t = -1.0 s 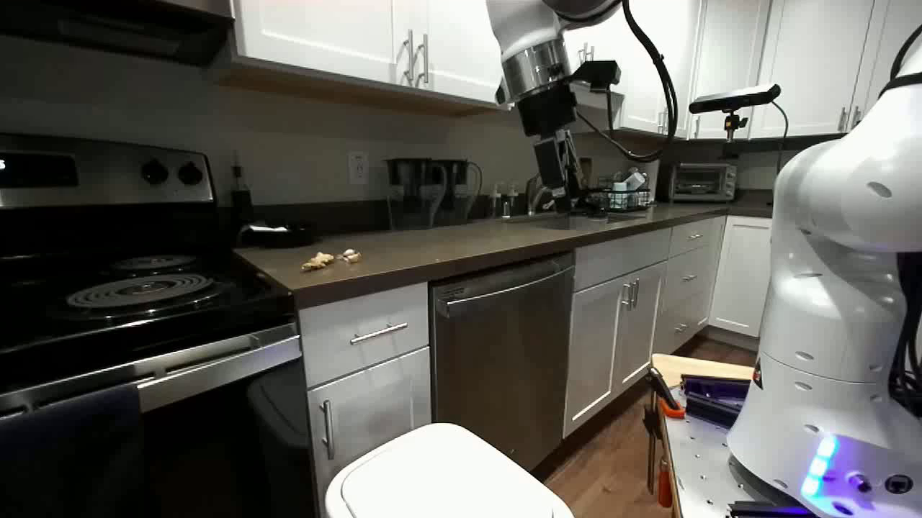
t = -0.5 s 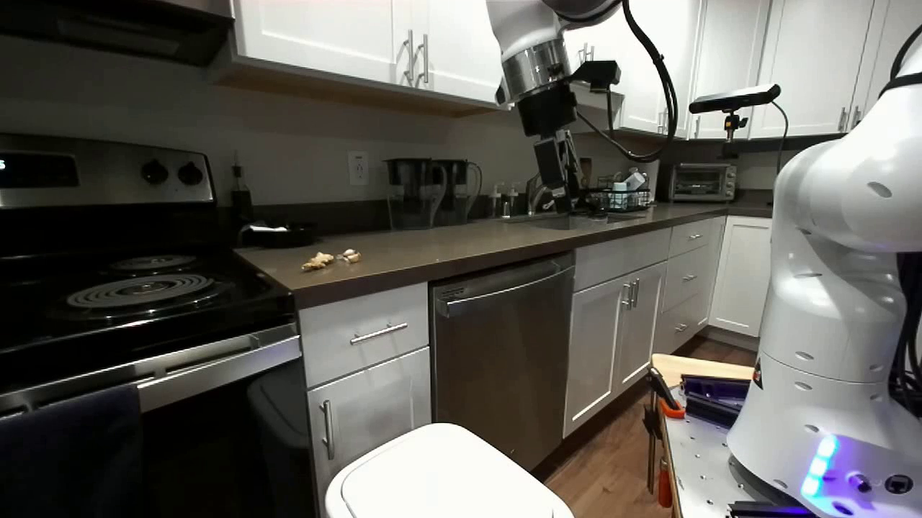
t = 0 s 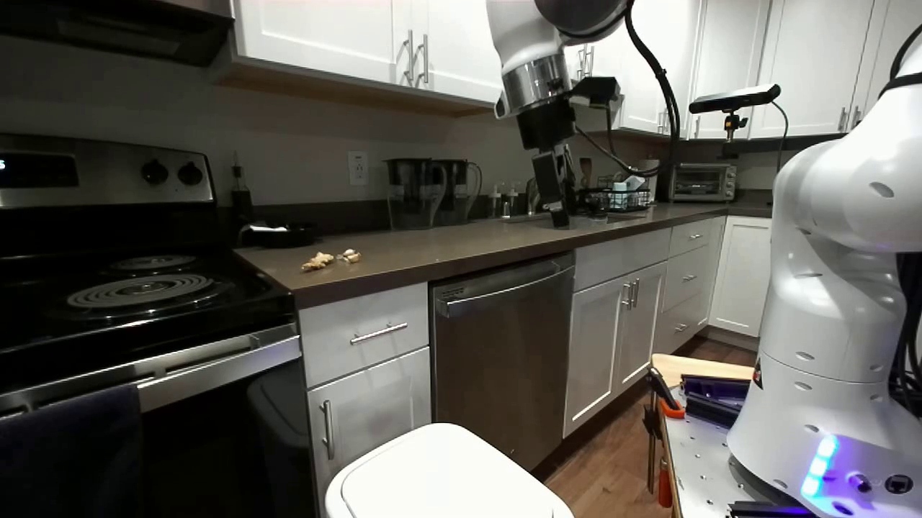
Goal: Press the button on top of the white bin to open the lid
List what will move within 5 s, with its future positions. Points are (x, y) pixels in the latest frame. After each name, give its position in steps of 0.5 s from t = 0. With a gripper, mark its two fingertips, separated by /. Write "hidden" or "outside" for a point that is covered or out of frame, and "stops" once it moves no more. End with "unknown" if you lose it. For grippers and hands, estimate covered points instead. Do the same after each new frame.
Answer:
white bin lid: (445, 486) (445, 486) (445, 486) (445, 486) (445, 486) (445, 486) (445, 487) (445, 488) (440, 483) (423, 458) (405, 434)
black robot gripper: (562, 226)/(572, 213) (538, 303)/(550, 286) (509, 384)/(523, 361) (515, 475)/(527, 454) (510, 517)/(521, 515) (516, 517)/(521, 517) (523, 517)/(527, 517) (522, 517)/(526, 517) (522, 514)/(527, 513) (525, 497)/(531, 495) (528, 480)/(535, 477)

